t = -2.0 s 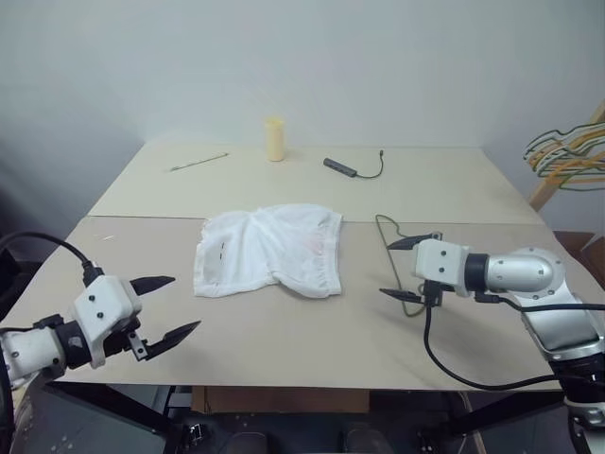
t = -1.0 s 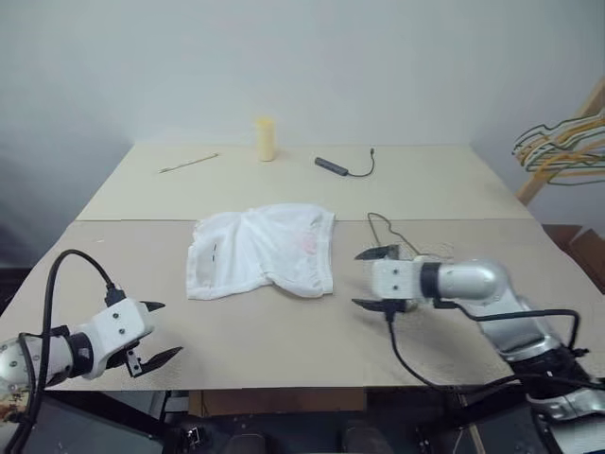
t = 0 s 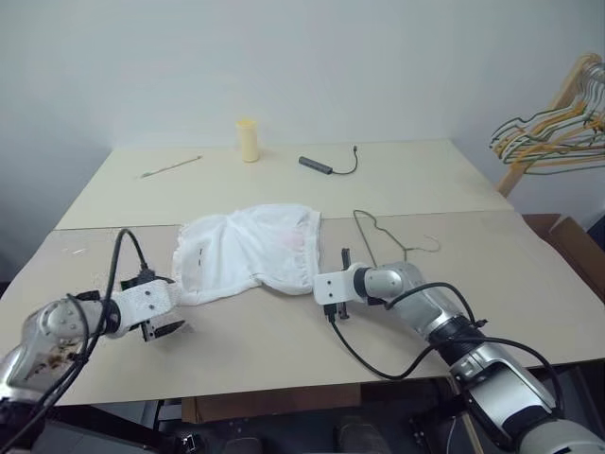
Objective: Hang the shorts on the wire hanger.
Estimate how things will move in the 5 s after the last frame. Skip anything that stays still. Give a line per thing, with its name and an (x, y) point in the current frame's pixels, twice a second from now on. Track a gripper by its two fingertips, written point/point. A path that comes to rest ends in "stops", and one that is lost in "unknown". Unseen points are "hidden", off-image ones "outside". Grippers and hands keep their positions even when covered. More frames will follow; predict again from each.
white shorts: (249, 253) (249, 253) (241, 253) (253, 305) (253, 328) (251, 330) (242, 332) (233, 334) stops
green wire hanger: (389, 253) (389, 253) (380, 252) (383, 252) (389, 253) (388, 253) (376, 249) (365, 246) (359, 245) (359, 245) (350, 222)
left gripper: (177, 282)/(185, 322) (193, 280)/(201, 298) (186, 293)/(190, 297) (164, 367)/(170, 372) (164, 428)/(170, 434) (155, 391)/(164, 441) (185, 341)/(195, 390) (216, 291)/(226, 340) (230, 271)/(240, 321) (232, 271)/(243, 319) (244, 244)/(256, 279)
right gripper: (319, 274)/(319, 295) (317, 275)/(318, 295) (315, 283)/(316, 288) (356, 321)/(359, 327) (366, 347)/(368, 353) (364, 320)/(378, 364) (359, 299)/(374, 331) (354, 279)/(370, 297) (352, 271)/(365, 280) (355, 271)/(360, 275) (352, 252)/(355, 257)

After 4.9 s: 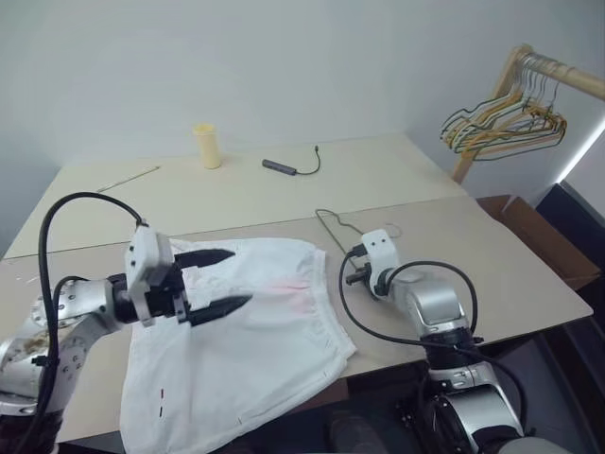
green wire hanger: (357, 244) (321, 155) (274, 159) (269, 164) (254, 168) (222, 146) (233, 150) (241, 155) (250, 140) (345, 202) (399, 284)
left gripper: (235, 253)/(252, 296) (267, 210)/(265, 218) (262, 170)/(262, 176) (265, 169)/(266, 173) (254, 178)/(255, 183) (217, 159)/(220, 164) (226, 162)/(228, 167) (234, 166)/(236, 171) (250, 188)/(253, 200) (249, 259)/(257, 290) (244, 288)/(250, 329)
right gripper: (355, 267)/(360, 271) (334, 209)/(332, 214) (303, 218)/(301, 222) (301, 219)/(293, 228) (319, 219)/(303, 247) (322, 243)/(317, 264) (299, 251)/(295, 267) (289, 258)/(288, 266) (285, 249)/(284, 254) (362, 283)/(361, 287) (419, 343)/(419, 347)

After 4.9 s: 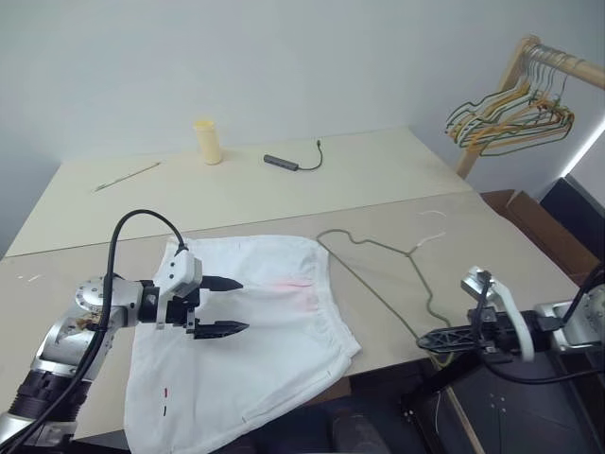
green wire hanger: (397, 280) (406, 300) (400, 304) (404, 308) (399, 304) (376, 281) (359, 273) (346, 266) (341, 264) (332, 257) (324, 242)
left gripper: (243, 286)/(250, 325) (247, 298)/(251, 341) (248, 298)/(252, 340) (248, 297)/(252, 340) (247, 297)/(252, 340) (248, 297)/(253, 339) (249, 297)/(255, 339) (250, 297)/(257, 339) (251, 298)/(259, 339) (252, 298)/(261, 339) (254, 289)/(264, 330)
right gripper: (417, 340)/(417, 344) (428, 354)/(429, 358) (423, 358)/(423, 362) (424, 361)/(425, 366) (423, 360)/(424, 365) (402, 337)/(403, 340) (390, 323)/(391, 327) (380, 312)/(381, 316) (376, 307)/(377, 311) (363, 301)/(364, 305) (355, 288)/(356, 292)

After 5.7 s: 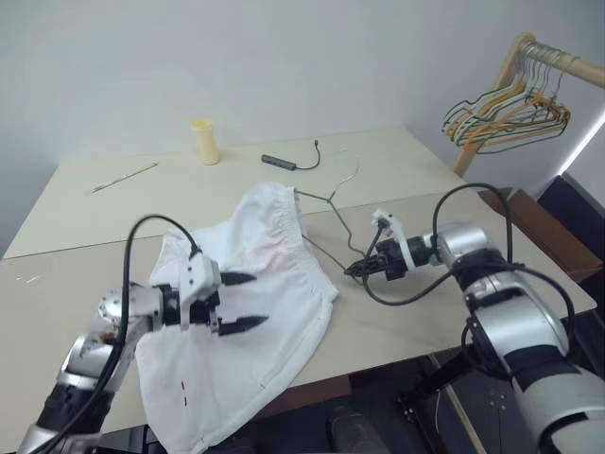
white shorts: (234, 317) (225, 312) (217, 317) (216, 319) (215, 318) (211, 317) (206, 319) (219, 314) (244, 304) (257, 301) (266, 292)
green wire hanger: (313, 220) (287, 210) (274, 218) (268, 219) (262, 212) (254, 201) (250, 201) (248, 203) (248, 210) (250, 226) (255, 228)
left gripper: (257, 277)/(268, 318) (216, 120)/(238, 167) (226, 178)/(223, 219) (226, 201)/(228, 220) (220, 203)/(226, 212) (211, 196)/(217, 205) (208, 198)/(213, 206) (206, 201)/(211, 209) (203, 208)/(209, 215) (204, 220)/(209, 226) (209, 221)/(214, 228)
right gripper: (344, 270)/(345, 274) (330, 255)/(331, 259) (323, 254)/(324, 258) (321, 251)/(322, 255) (341, 229)/(333, 243) (362, 230)/(343, 252) (328, 283)/(316, 293) (314, 287)/(313, 290) (339, 257)/(338, 260) (347, 233)/(345, 236) (345, 214)/(342, 222)

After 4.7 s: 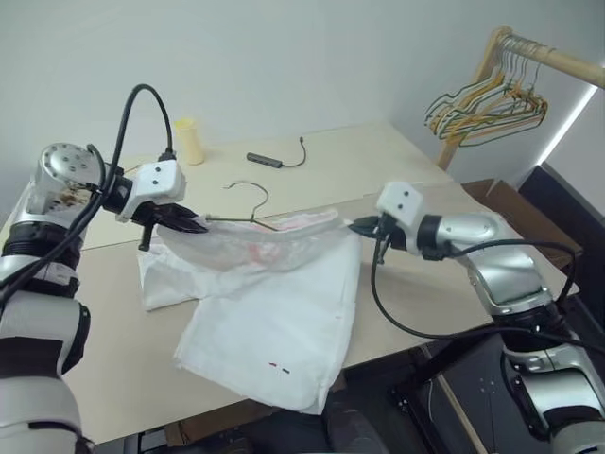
white shorts: (263, 300) (267, 292) (269, 292) (271, 291) (271, 293) (270, 294) (306, 271) (362, 248) (418, 242) (464, 229) (489, 222)
green wire hanger: (251, 232) (257, 227) (261, 224) (264, 221) (268, 224) (273, 226) (333, 190) (421, 159) (502, 147) (539, 130) hidden
left gripper: (204, 224)/(209, 231) (211, 221)/(216, 228) (216, 221)/(221, 229) (220, 221)/(226, 229) (225, 216)/(230, 232) (229, 211)/(234, 236) (221, 164)/(230, 199) (217, 125)/(232, 159) (227, 130)/(240, 160) (233, 135)/(251, 167) (234, 139)/(254, 170)
right gripper: (350, 223)/(348, 227) (343, 214)/(339, 225) (336, 215)/(330, 233) (328, 216)/(320, 238) (323, 225)/(315, 240) (318, 234)/(310, 243) (362, 215)/(358, 219) (431, 187)/(429, 191) (496, 164)/(494, 168) (527, 147)/(526, 151) outside

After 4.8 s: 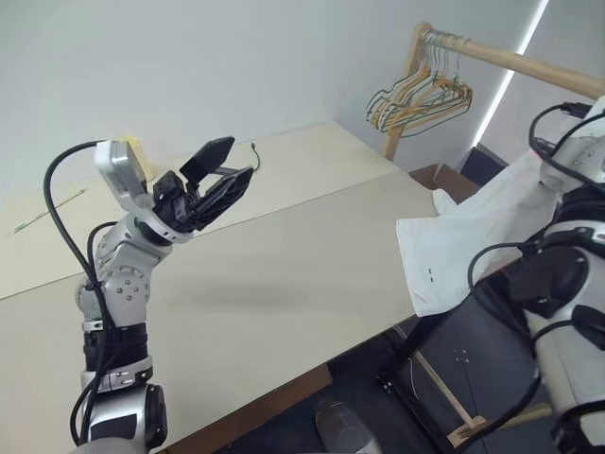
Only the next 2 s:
white shorts: (487, 218) (492, 229) (495, 234) (499, 238) (501, 241)
green wire hanger: hidden (592, 149) (592, 156) (592, 163) (590, 168)
left gripper: (234, 137)/(253, 167) (234, 141)/(255, 175) (235, 144)/(255, 179) (236, 147)/(254, 183) (234, 150)/(251, 185)

